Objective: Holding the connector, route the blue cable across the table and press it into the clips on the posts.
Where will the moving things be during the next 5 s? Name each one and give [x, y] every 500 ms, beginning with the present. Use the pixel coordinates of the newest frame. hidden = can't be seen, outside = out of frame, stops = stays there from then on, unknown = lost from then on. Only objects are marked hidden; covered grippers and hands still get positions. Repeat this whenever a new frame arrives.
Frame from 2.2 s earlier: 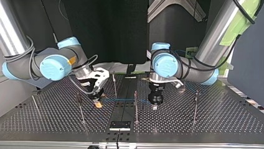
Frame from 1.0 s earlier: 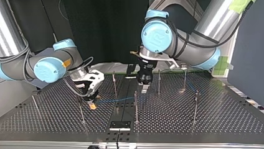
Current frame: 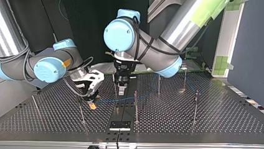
blue cable with connector: [155, 84] [155, 84] [155, 84] [155, 84] [155, 84] [155, 84] [155, 82] [155, 81] [155, 80] stops
robot's left gripper: [121, 90] [119, 98] [121, 102] [121, 106] [124, 106] [127, 100] [126, 99] [126, 91] [127, 84] [128, 75] [132, 66]
robot's right gripper: [96, 102] [96, 102] [96, 102] [97, 102] [96, 102] [98, 100] [101, 90] [101, 80] [102, 72] [100, 69] [101, 66]

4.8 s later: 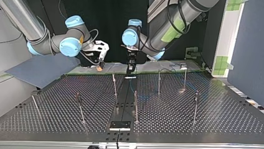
blue cable with connector: [155, 79] [155, 78] [154, 78] [153, 79] [153, 79] [152, 80] [152, 80] [151, 81] stops
robot's left gripper: [130, 69] [132, 61] [126, 66] [127, 70] [127, 71] [124, 77] [125, 80] [128, 86] [127, 85] [125, 84] [124, 81]
robot's right gripper: [101, 66] [98, 65] [96, 68] [93, 69] [92, 70] [88, 72] [85, 72] [82, 76] [80, 81] [82, 85] [81, 85]

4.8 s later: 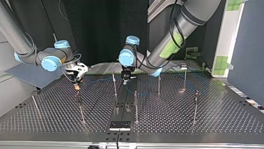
robot's left gripper: [124, 82] [121, 77] [120, 66] [115, 69] [108, 69] [107, 67] [104, 67] [100, 75] [96, 81] [101, 79] [102, 78]

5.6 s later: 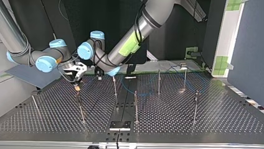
blue cable with connector: [148, 83] [146, 84] [142, 84] [140, 85] [139, 86] [139, 87] [139, 88] [138, 88] stops
robot's left gripper: [100, 79] [96, 83] [92, 84] [89, 86] [92, 93] [94, 99] [94, 106] [92, 101] [94, 96] [83, 89] [89, 95]
robot's right gripper: [80, 86] [75, 89] [65, 94] [56, 96] [60, 94] [61, 95] [60, 99] [58, 100] [59, 100] [61, 100] [62, 100]

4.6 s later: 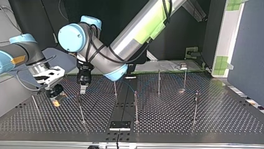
robot's left gripper: [83, 89] [90, 95] [91, 93] [96, 86] [103, 77] [100, 59] [113, 61] [125, 64] [133, 62] [139, 53] [145, 45]
robot's right gripper: [61, 100] [62, 100] [64, 100] [66, 99] [66, 99] [67, 99] [67, 99] [67, 99] [67, 99] [66, 99] [61, 100]

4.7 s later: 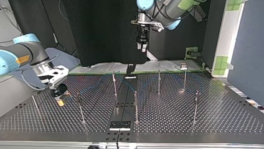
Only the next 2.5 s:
robot's left gripper: [141, 50] [147, 42] [151, 36] stops
robot's right gripper: [65, 99] [60, 100] stops

